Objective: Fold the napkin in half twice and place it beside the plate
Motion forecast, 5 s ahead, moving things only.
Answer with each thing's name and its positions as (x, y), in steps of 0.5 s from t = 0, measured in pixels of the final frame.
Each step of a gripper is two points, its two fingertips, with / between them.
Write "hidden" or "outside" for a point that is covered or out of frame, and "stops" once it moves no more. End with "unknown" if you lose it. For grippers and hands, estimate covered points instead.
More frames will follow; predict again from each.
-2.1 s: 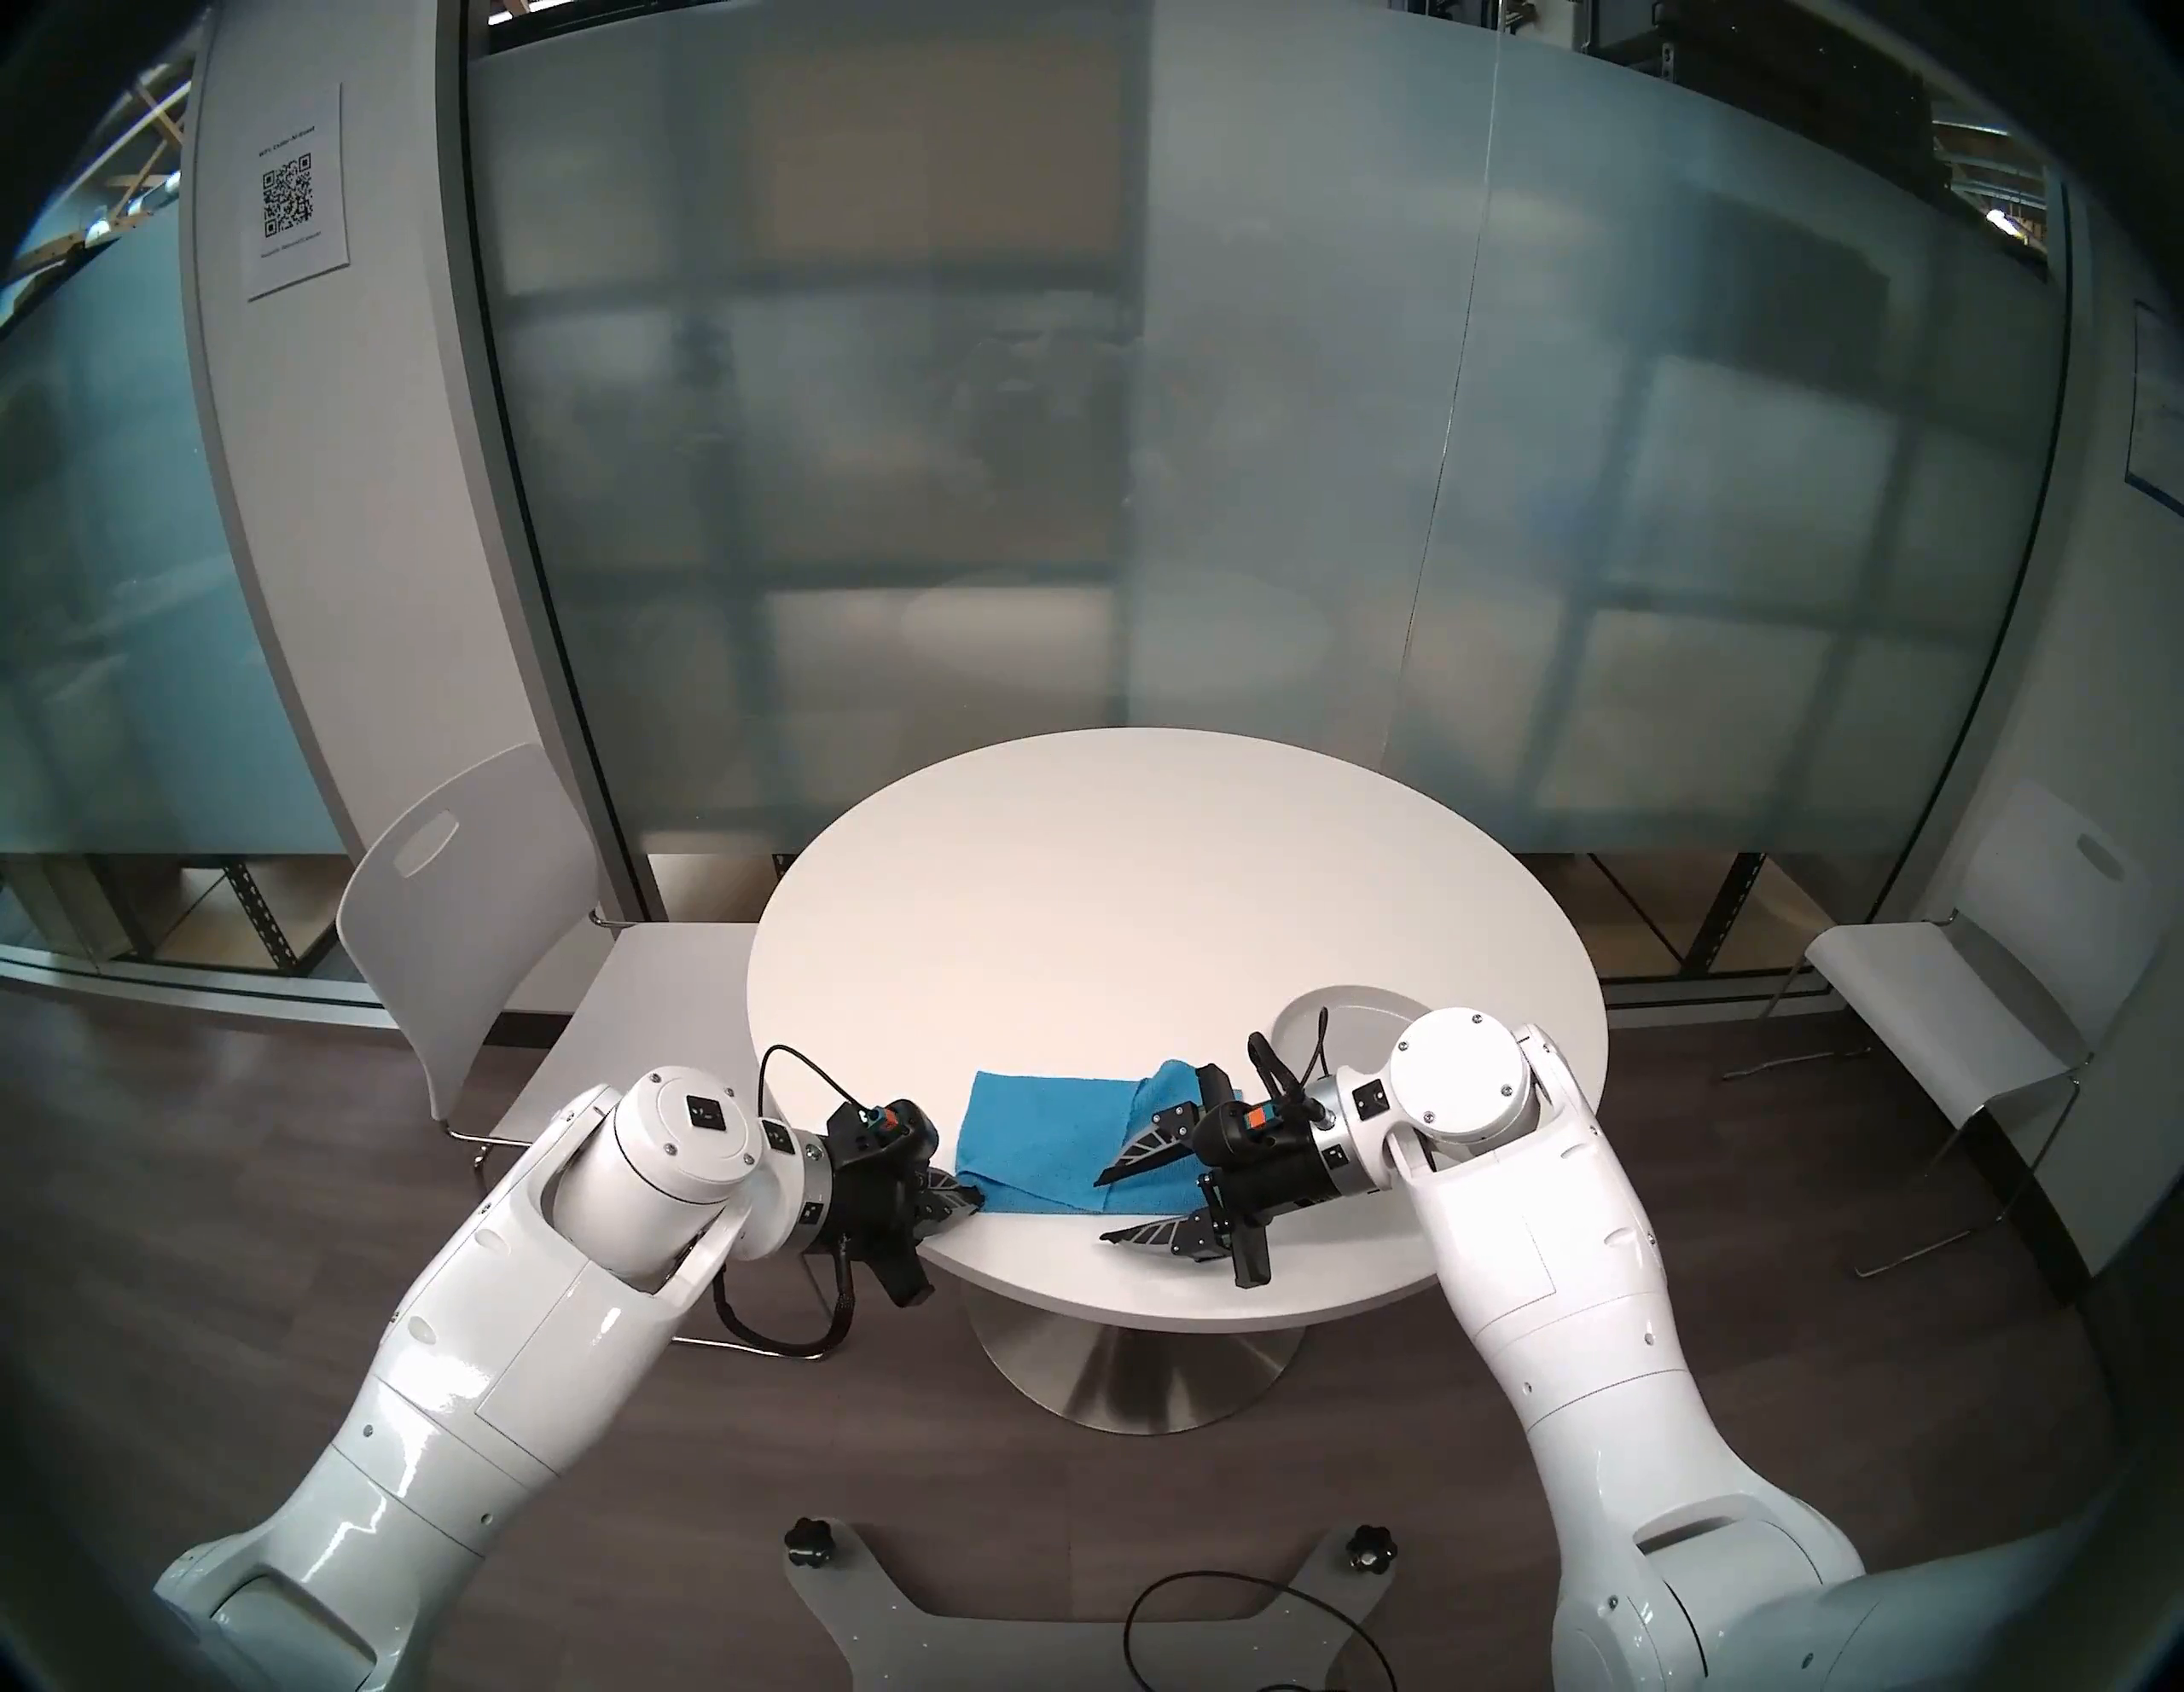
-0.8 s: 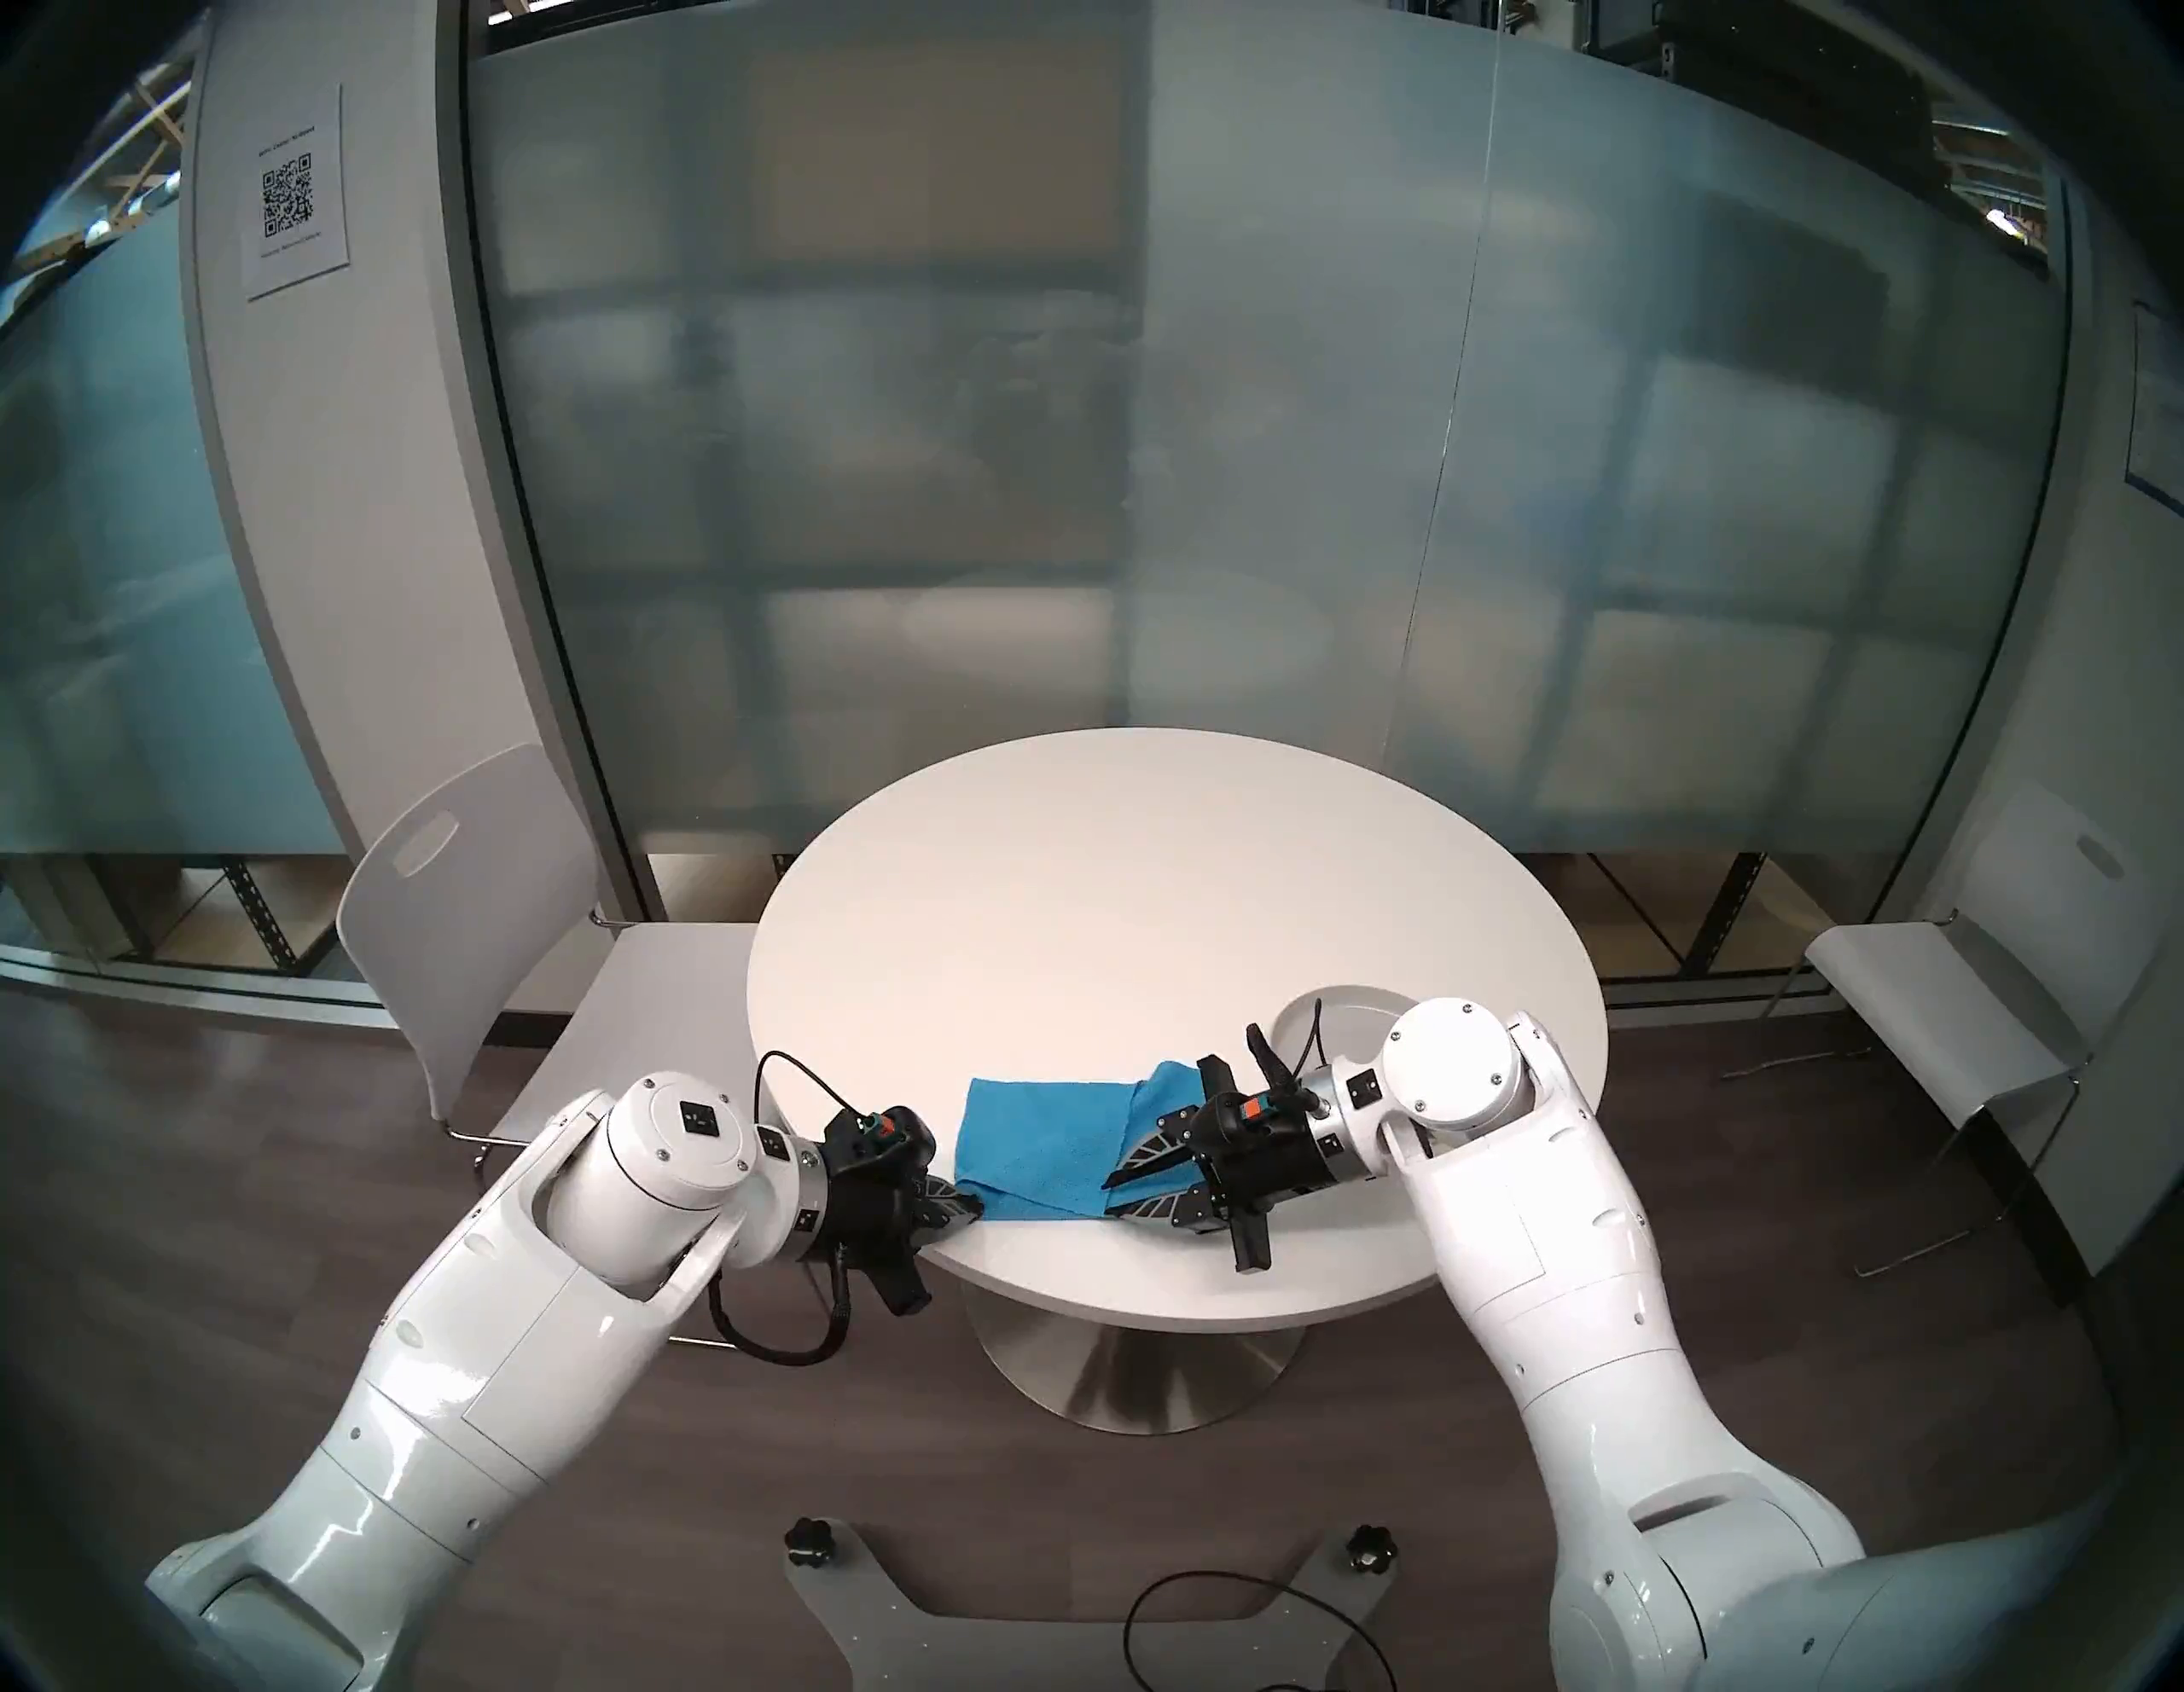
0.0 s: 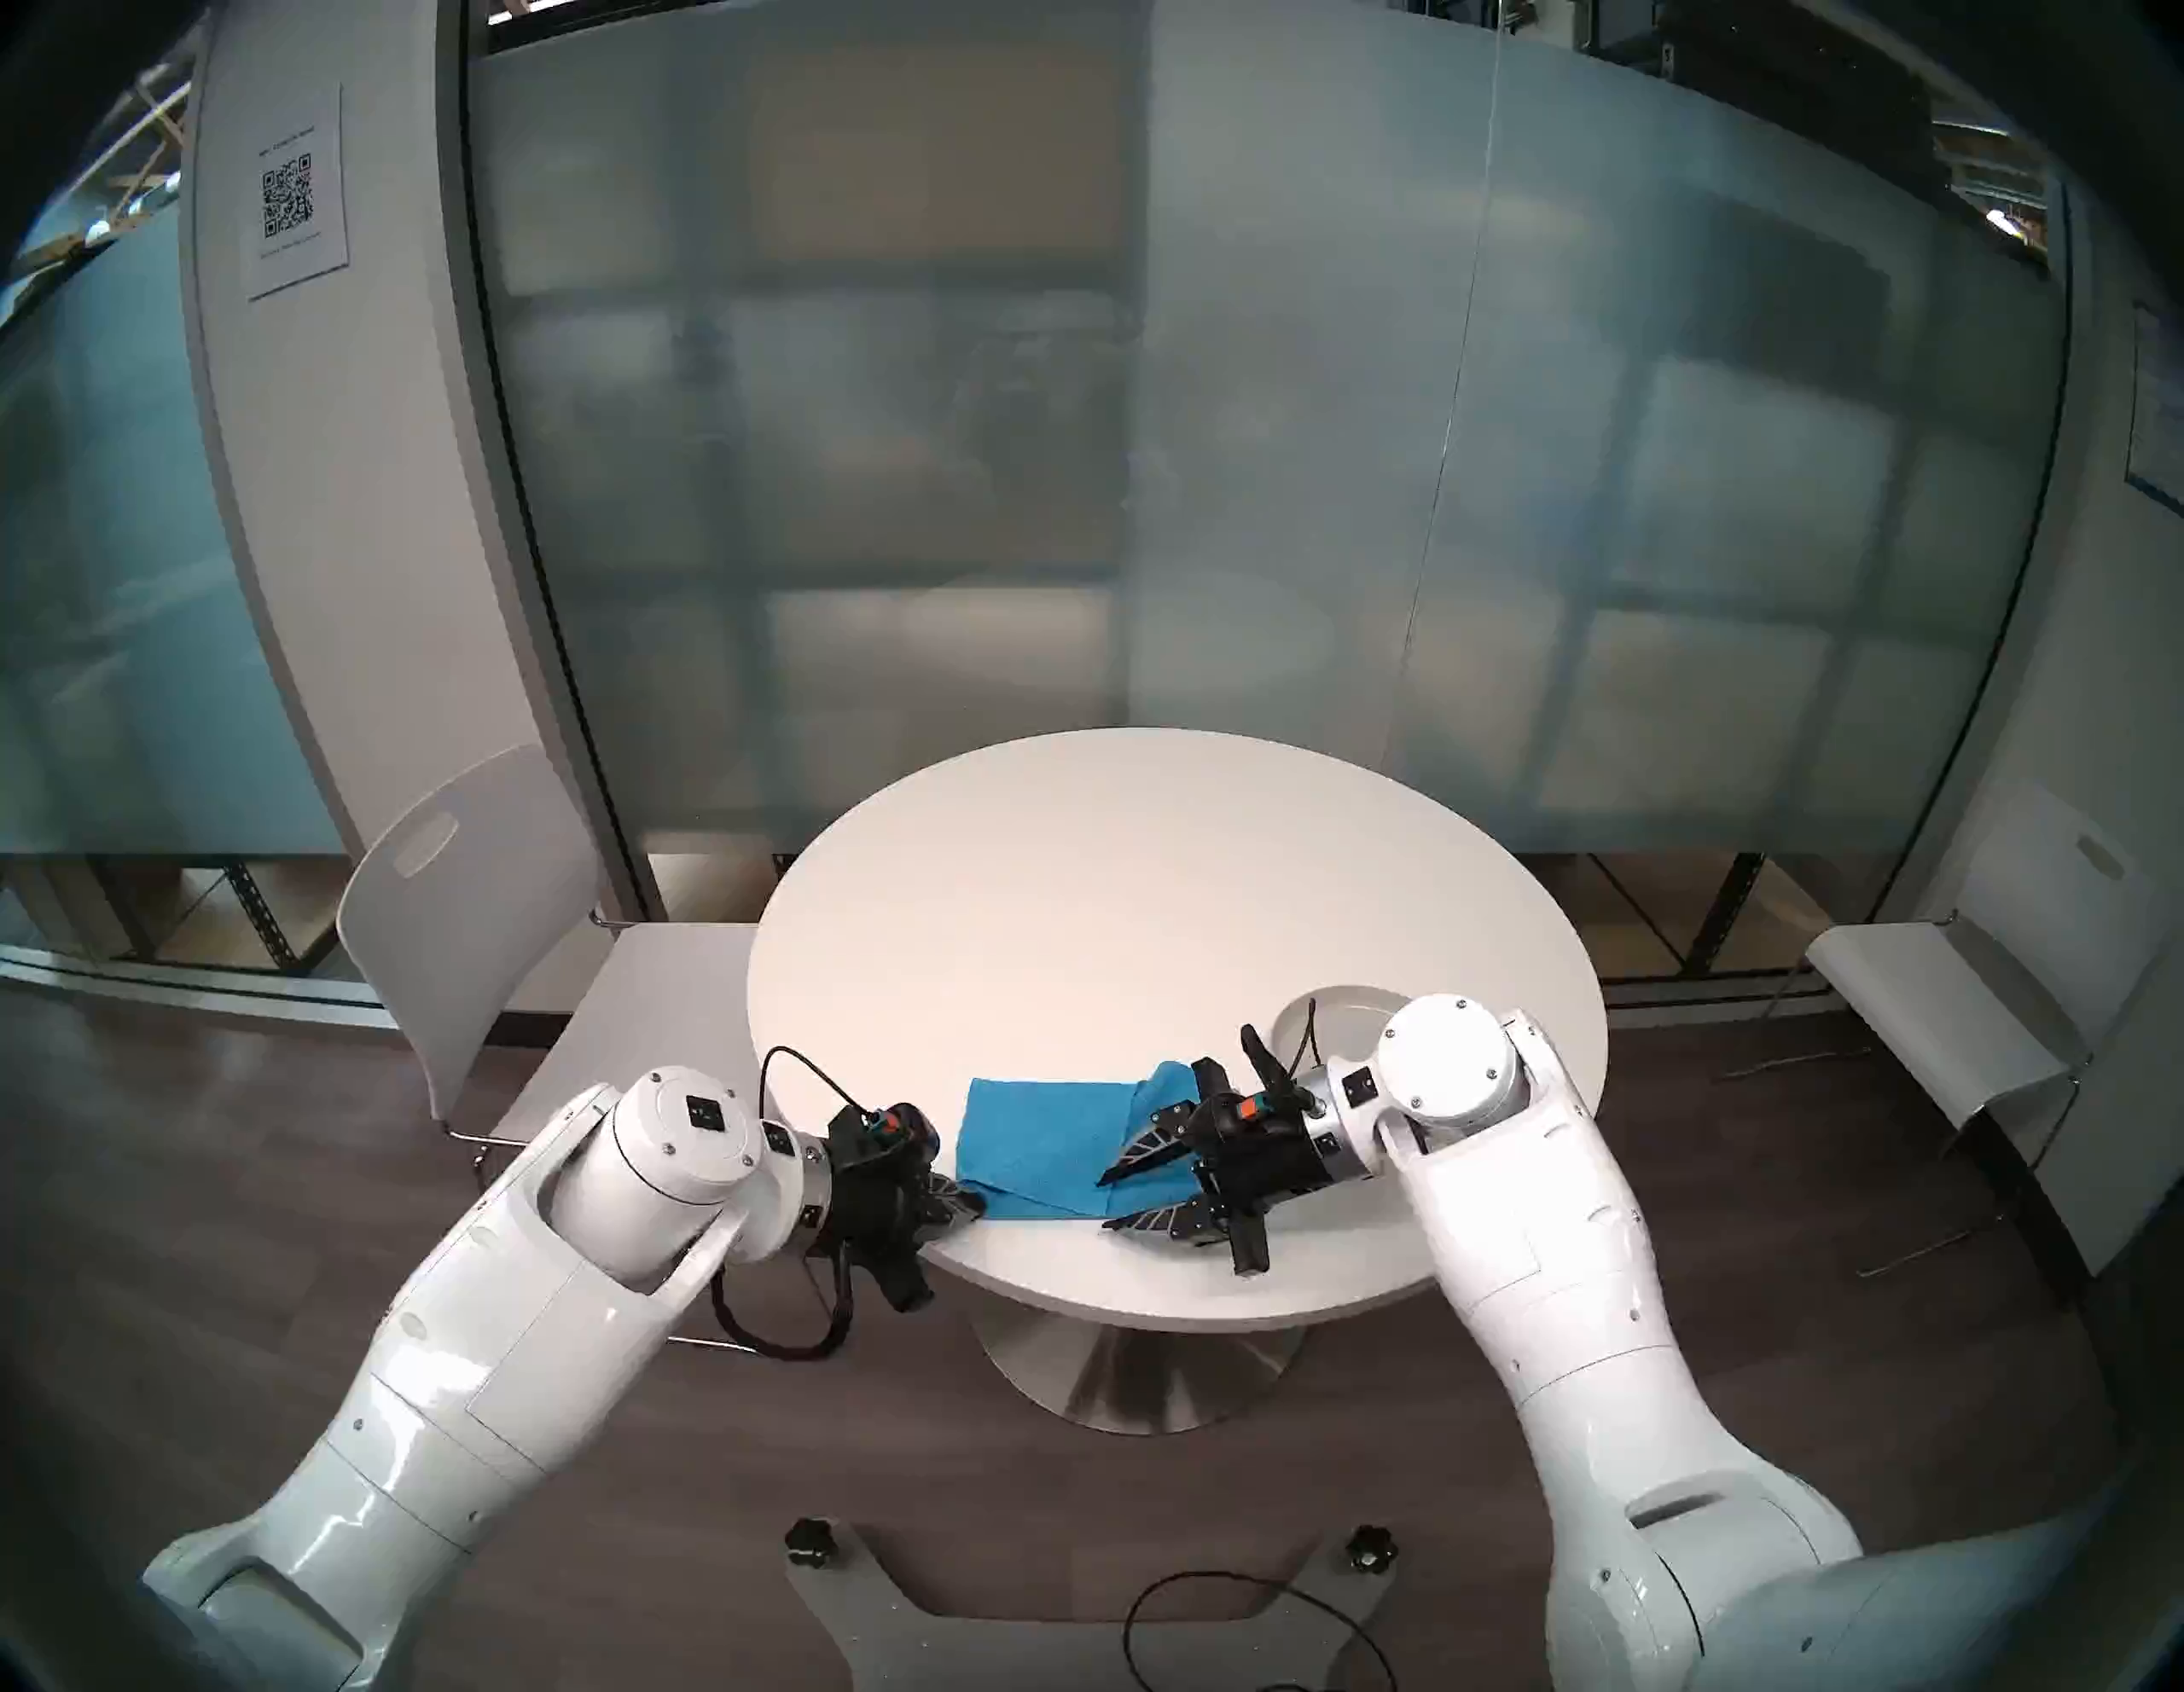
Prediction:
robot's right gripper: (1105, 1174)/(1113, 1227) (1095, 1184)/(1104, 1235) (1095, 1172)/(1101, 1213) (1098, 1176)/(1101, 1192) (1101, 1161)/(1103, 1177) (1088, 1148)/(1089, 1156) (1065, 1097)/(1065, 1105) (1036, 1090)/(1036, 1097) (1016, 1080)/(1016, 1088) (1006, 1062)/(1006, 1084) (1001, 1063)/(1002, 1092)

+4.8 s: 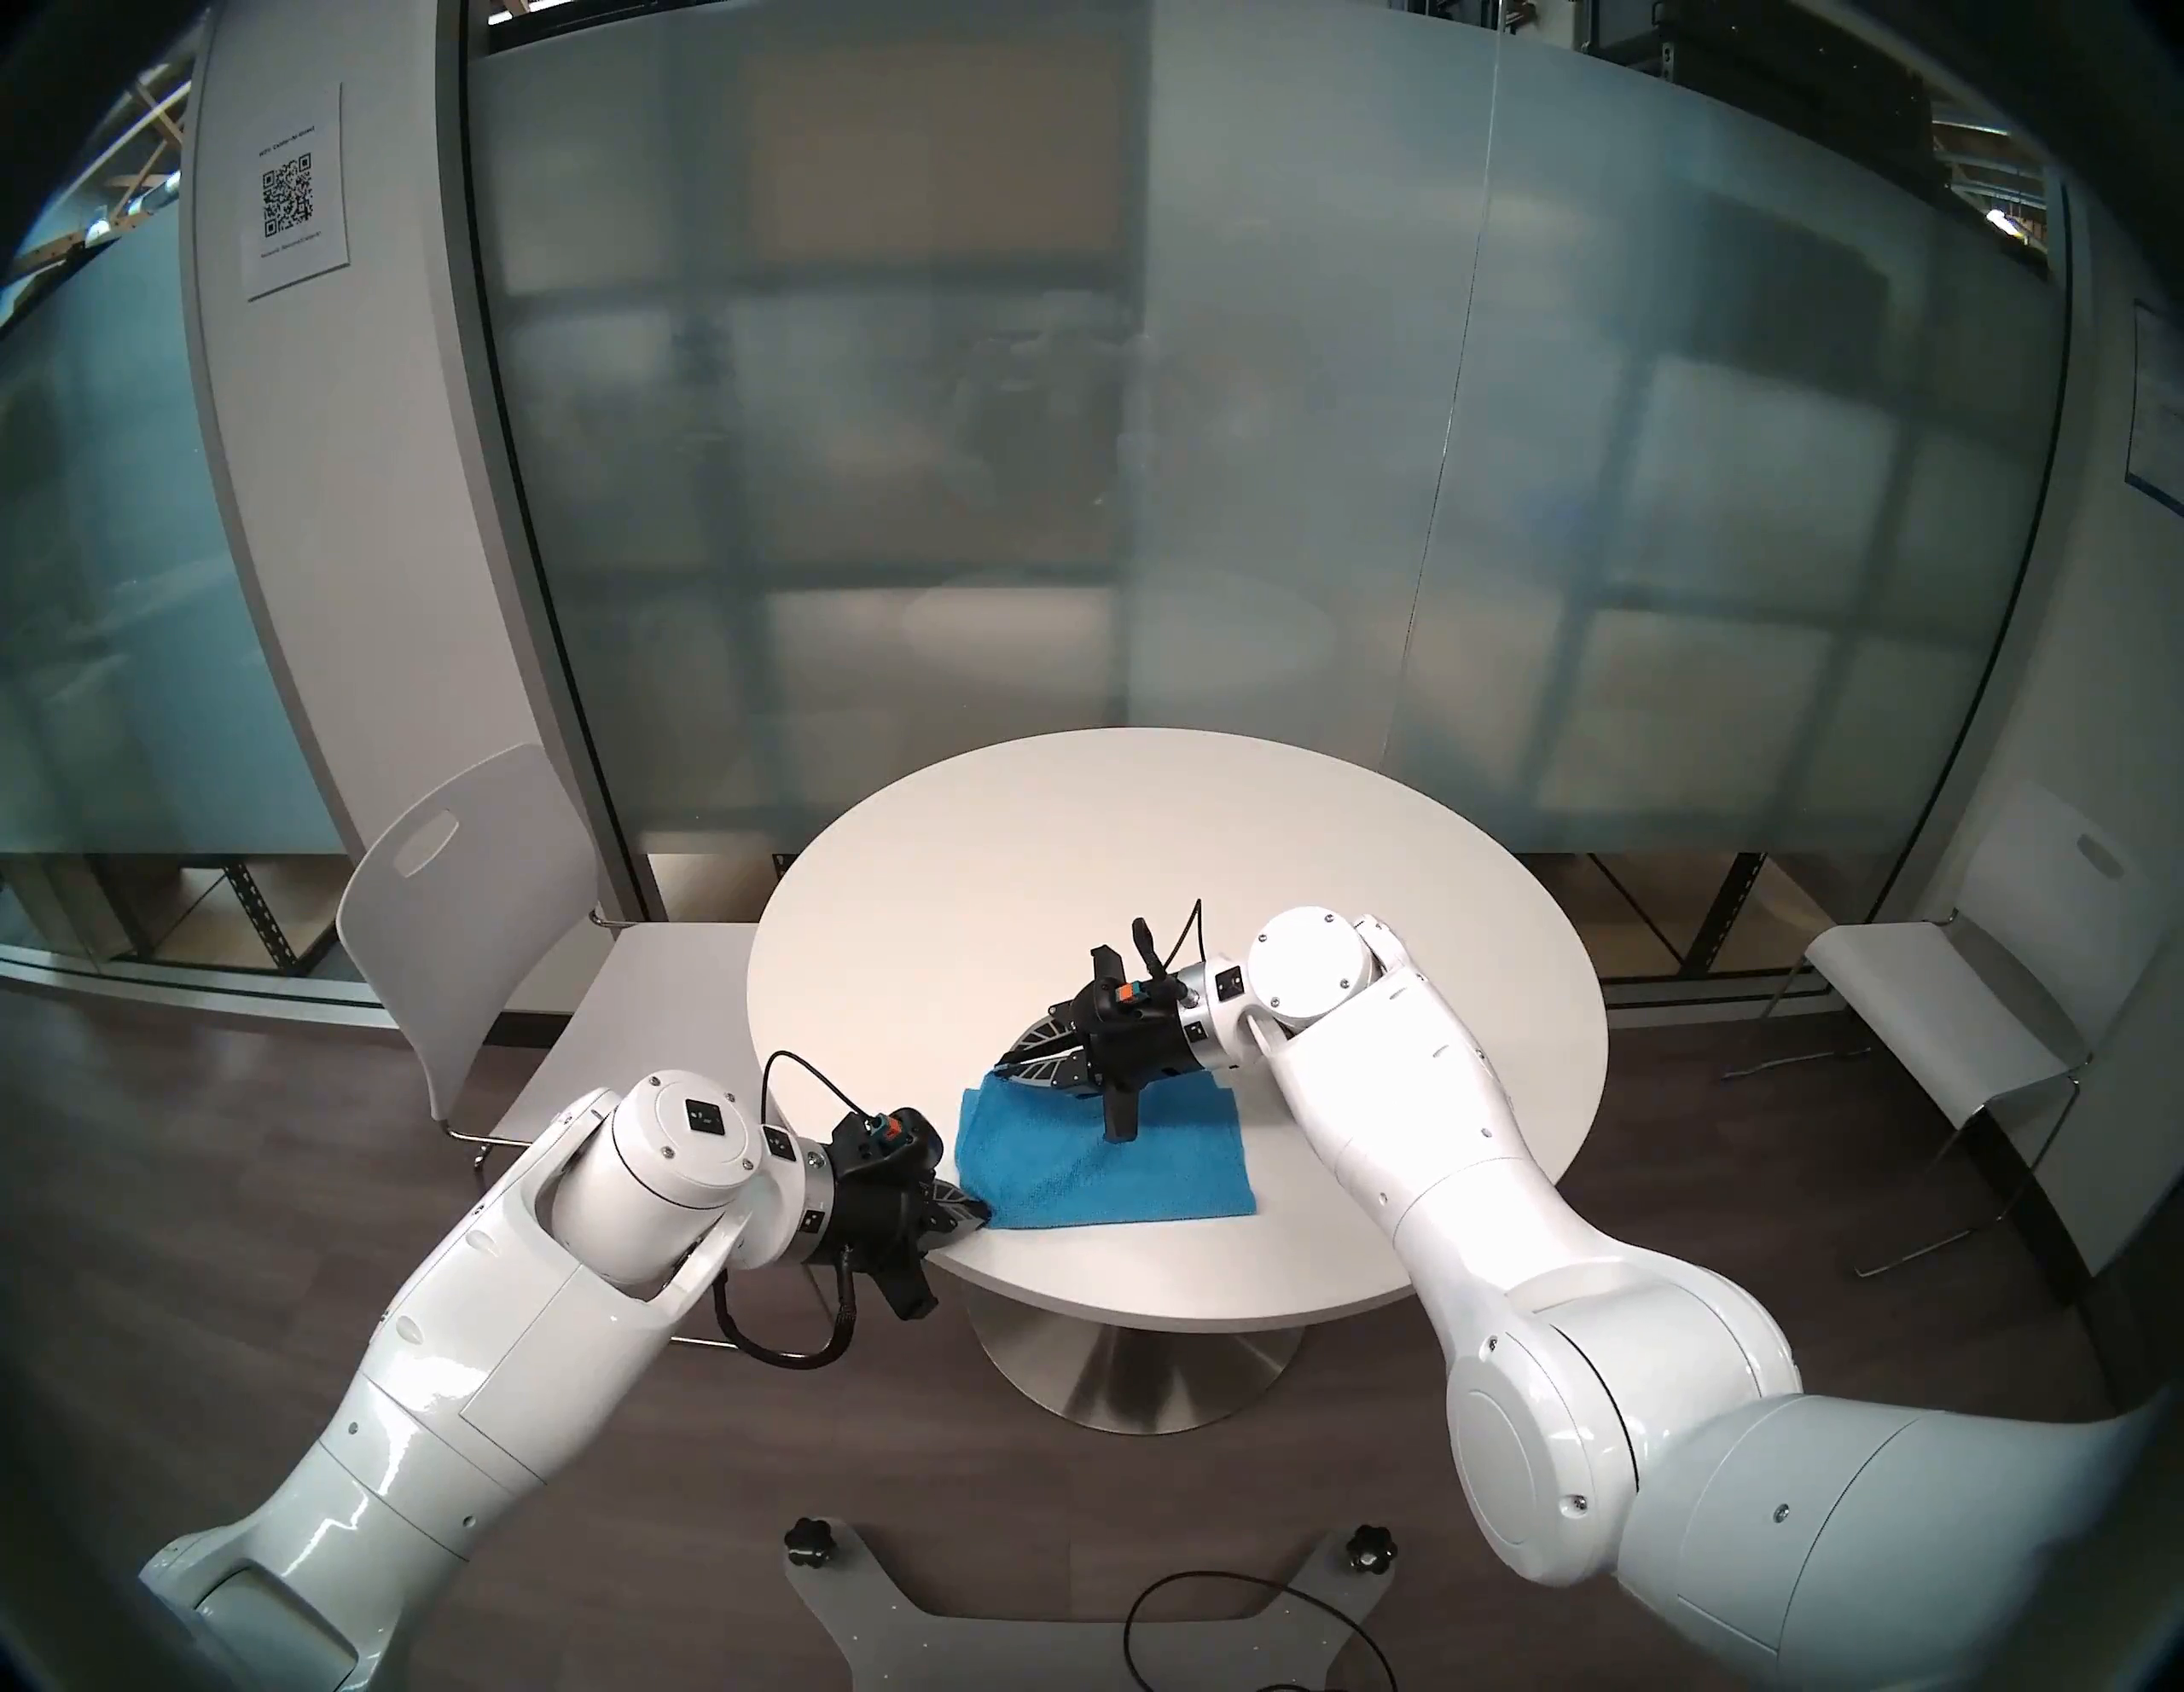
robot's left gripper: (985, 1212)/(987, 1215) (984, 1220)/(985, 1223) (982, 1222)/(983, 1225) (987, 1215)/(988, 1218) (971, 1194)/(973, 1197) (988, 1101)/(990, 1103) (988, 1096)/(990, 1099) (996, 1124)/(998, 1126) (1001, 1114)/(1004, 1117) (1012, 1090)/(1014, 1092) (1019, 1090)/(1021, 1093)
robot's right gripper: (1003, 1055)/(1004, 1080) (999, 1075)/(1000, 1105) (996, 1061)/(999, 1113) (1015, 1015)/(1012, 1067) (1075, 951)/(1065, 1004) (1138, 944)/(1120, 999) (1168, 975)/(1150, 1031) (1175, 1031)/(1158, 1083) (1203, 1076)/(1192, 1104) (1212, 1109)/(1199, 1135) (1202, 1108)/(1188, 1132)

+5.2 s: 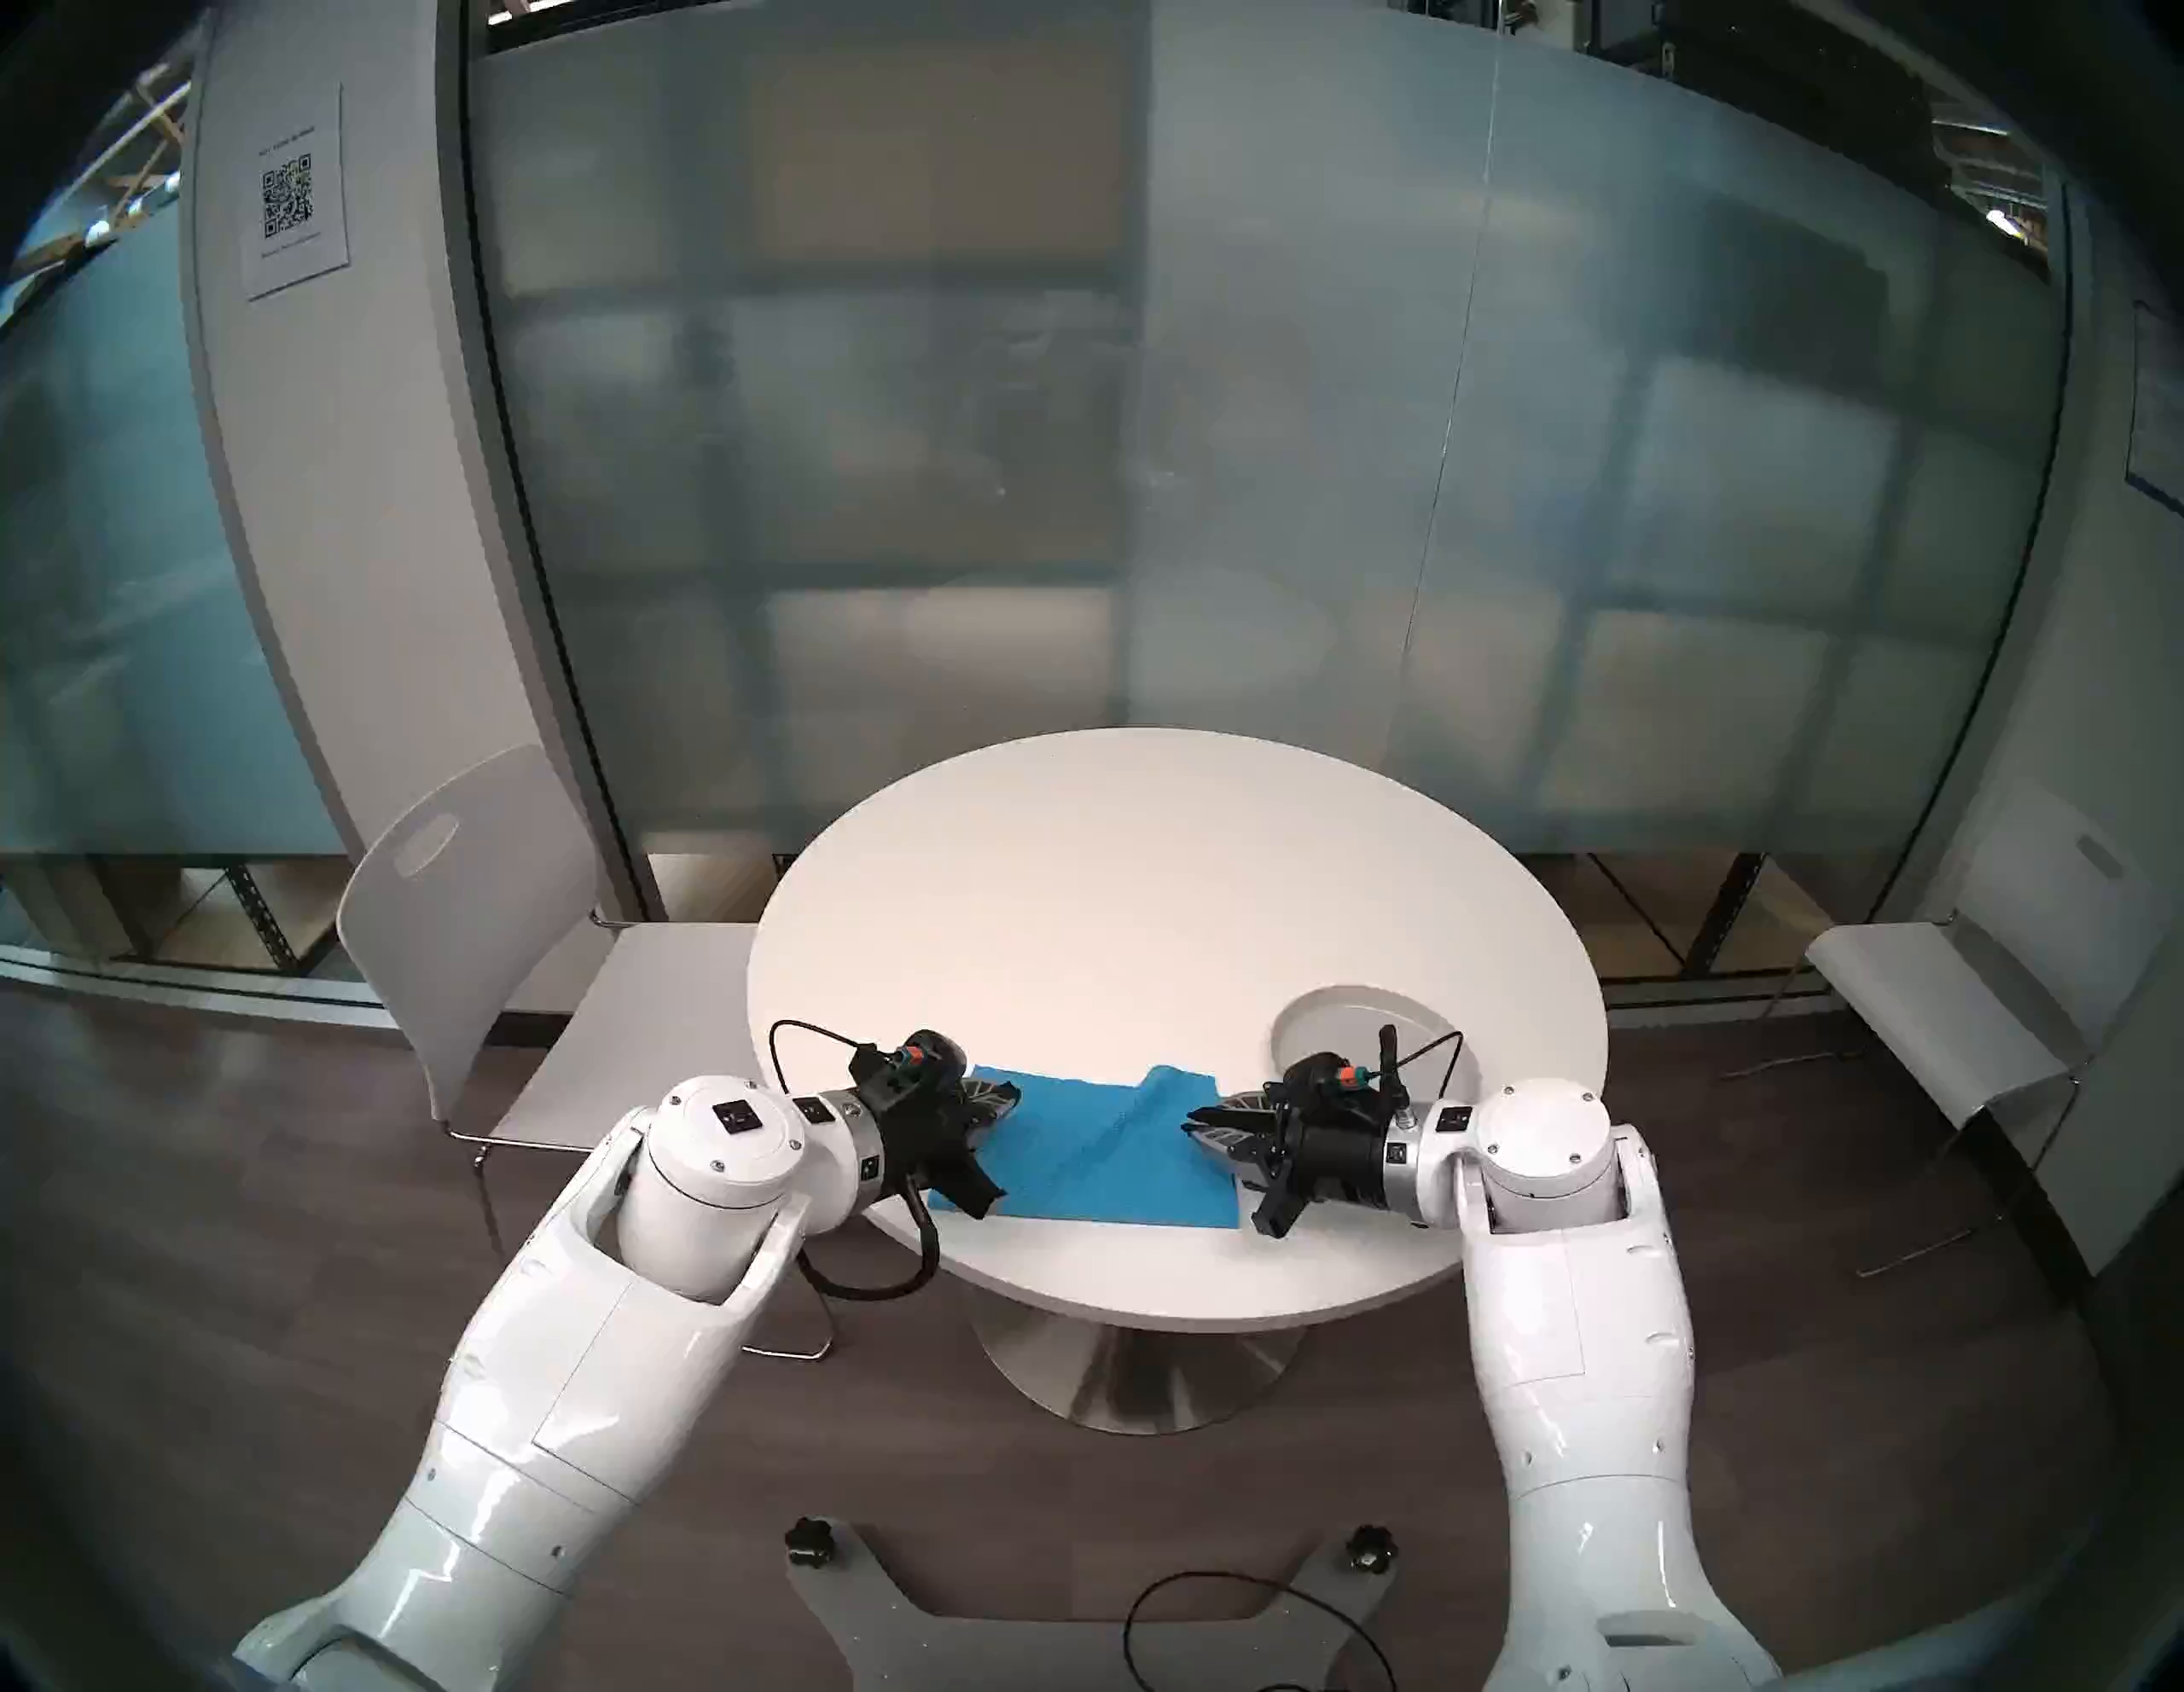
robot's left gripper: (1015, 1090)/(1018, 1093) (1002, 1092)/(1004, 1094) (1004, 1113)/(1006, 1115) (997, 1116)/(1000, 1119) (991, 1123)/(993, 1125) (986, 1123)/(988, 1125) (983, 1123)/(985, 1125) (985, 1121)/(987, 1124) (983, 1115)/(986, 1117) (984, 1101)/(986, 1103) (979, 1088)/(981, 1090)
robot's right gripper: (1198, 1110)/(1183, 1134) (1178, 1094)/(1164, 1117) (1172, 1075)/(1158, 1098) (1169, 1089)/(1156, 1111) (1169, 1105)/(1157, 1126) (1168, 1121)/(1157, 1141) (1185, 1134)/(1175, 1153) (1189, 1128)/(1179, 1147) (1177, 1090)/(1166, 1109) (1184, 1087)/(1172, 1108) (1217, 1125)/(1205, 1147)

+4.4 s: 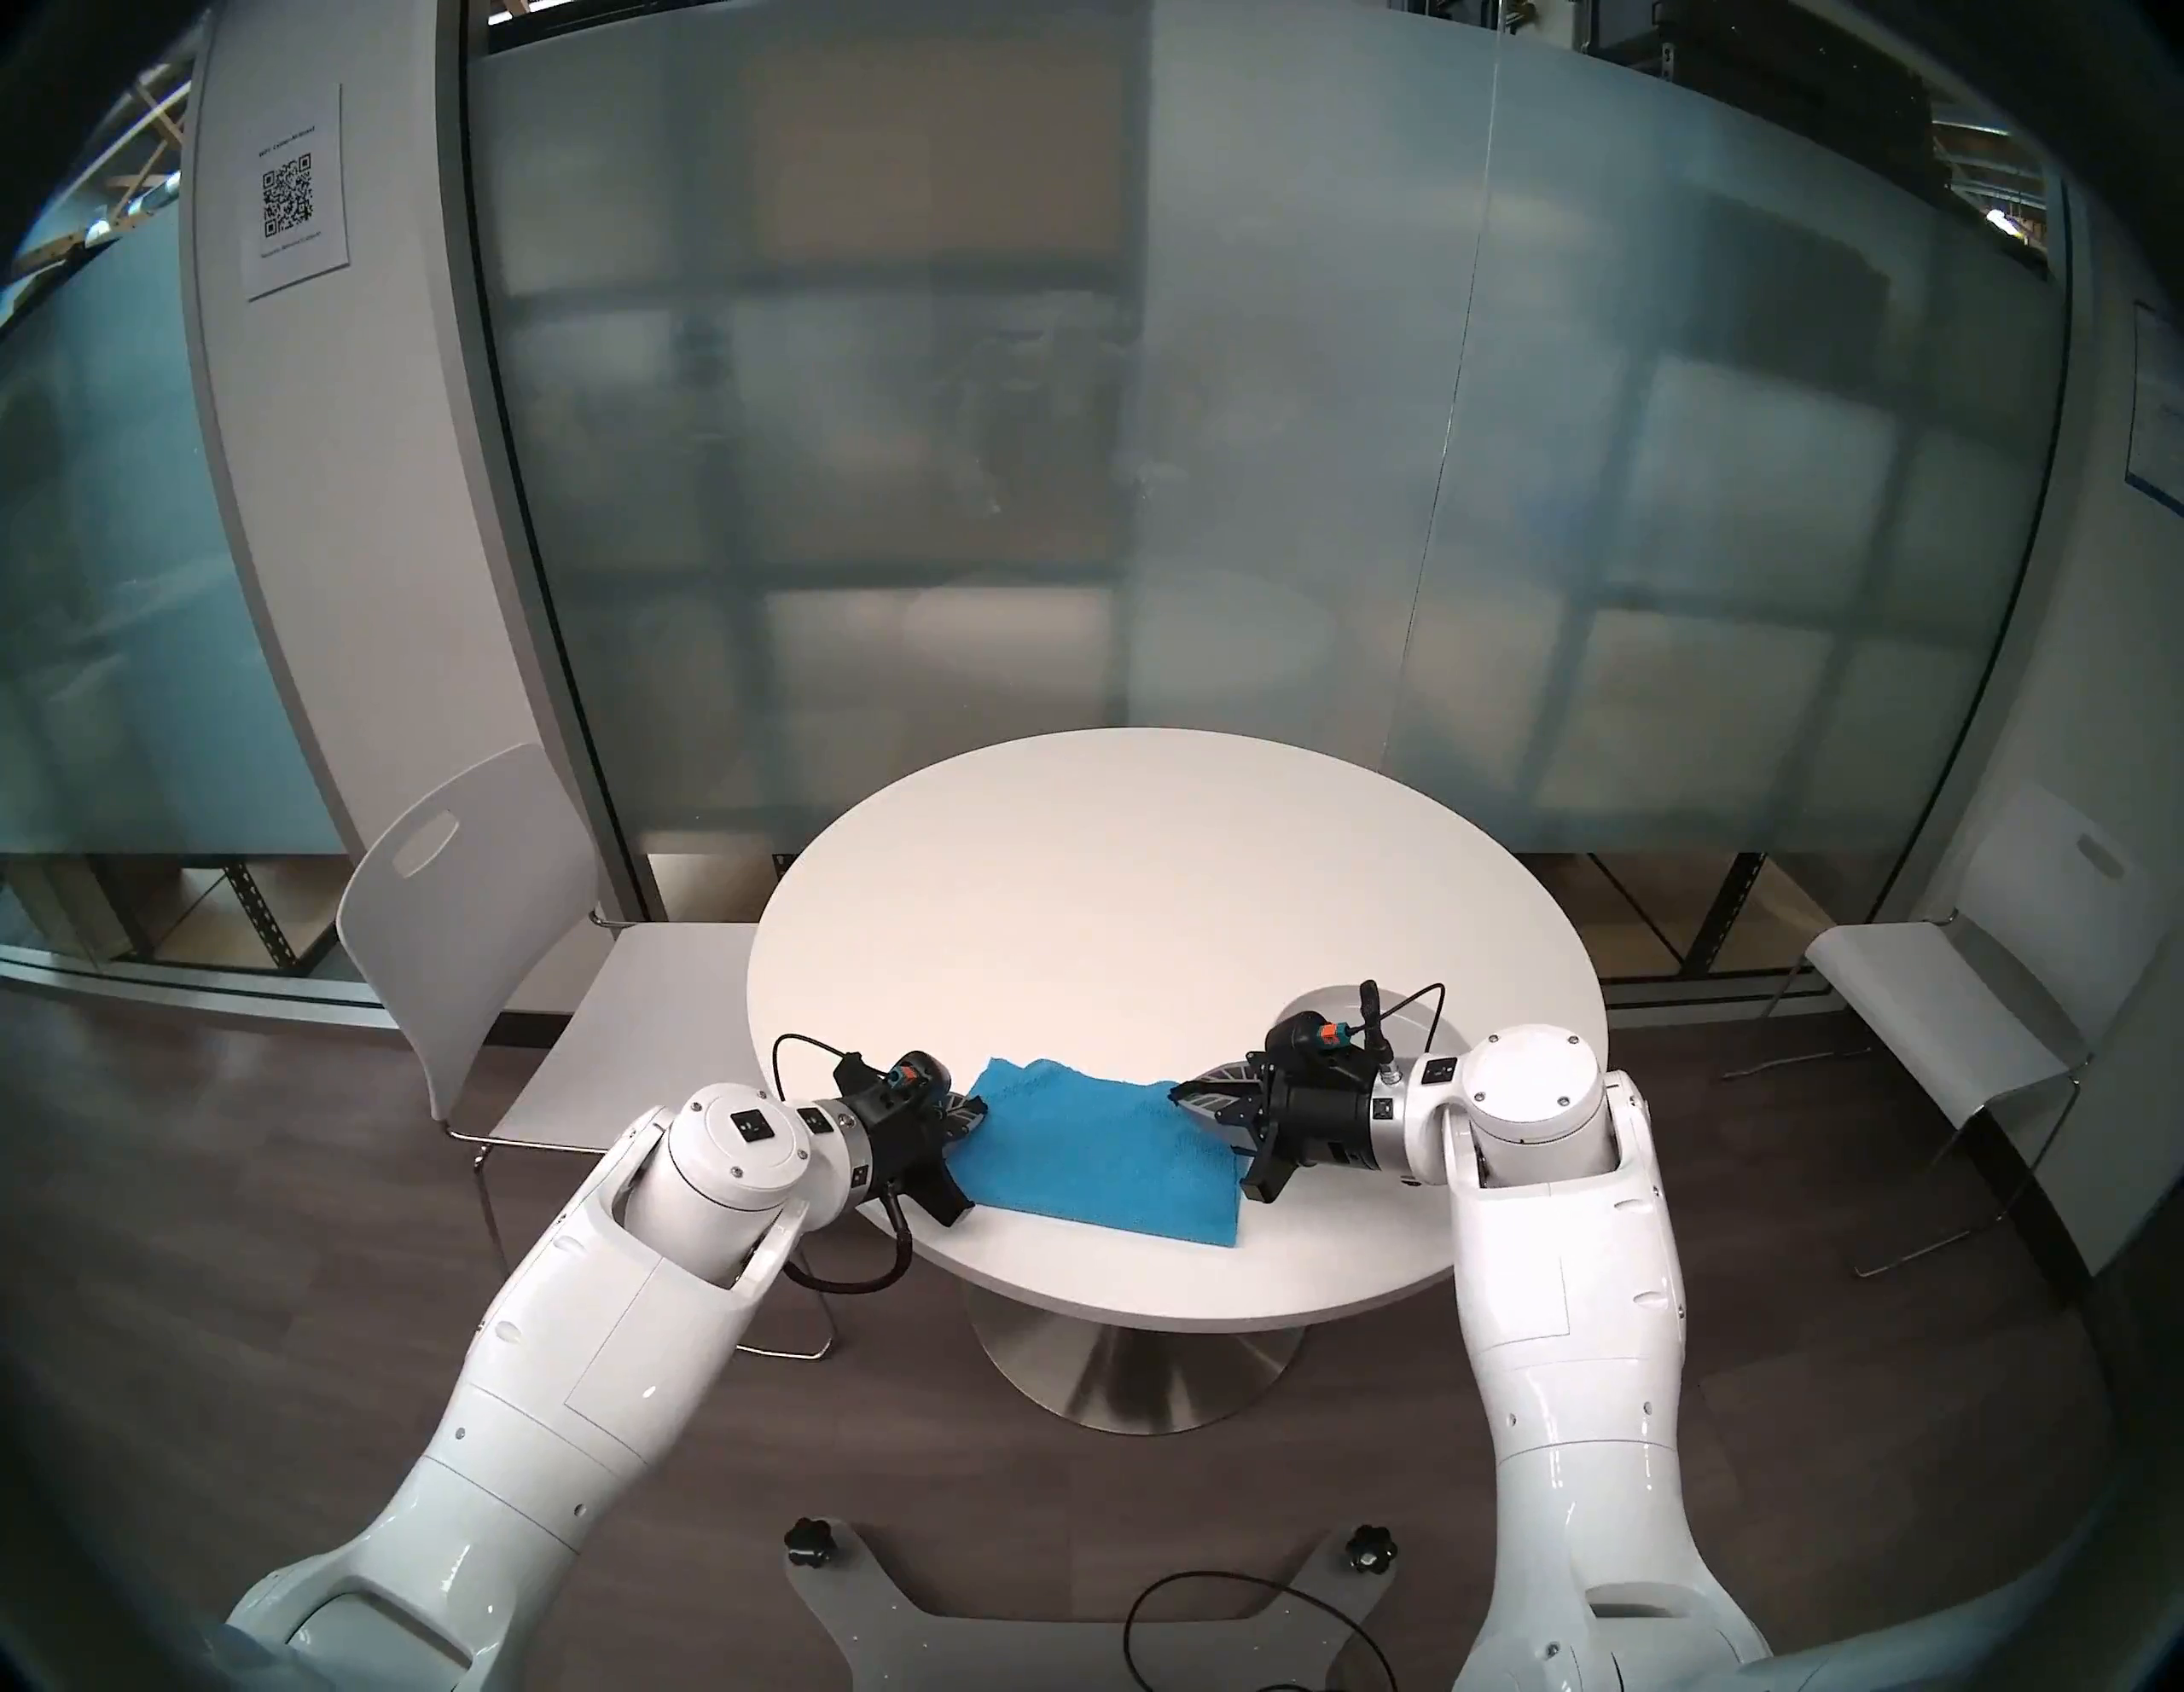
robot's left gripper: (983, 1104)/(985, 1107) (979, 1092)/(981, 1094) (974, 1071)/(976, 1074) (980, 1098)/(983, 1101) (998, 1100)/(1000, 1103) (993, 1090)/(994, 1093) (990, 1088)/(993, 1091) (983, 1078)/(985, 1081) (958, 1078)/(960, 1080) (933, 1090)/(941, 1097) (926, 1096)/(946, 1111)
robot's right gripper: (1183, 1085)/(1172, 1105) (1207, 1116)/(1196, 1137) (1222, 1153)/(1211, 1174) (1230, 1179)/(1218, 1200) (1213, 1164)/(1200, 1184) (1201, 1172)/(1190, 1193) stops

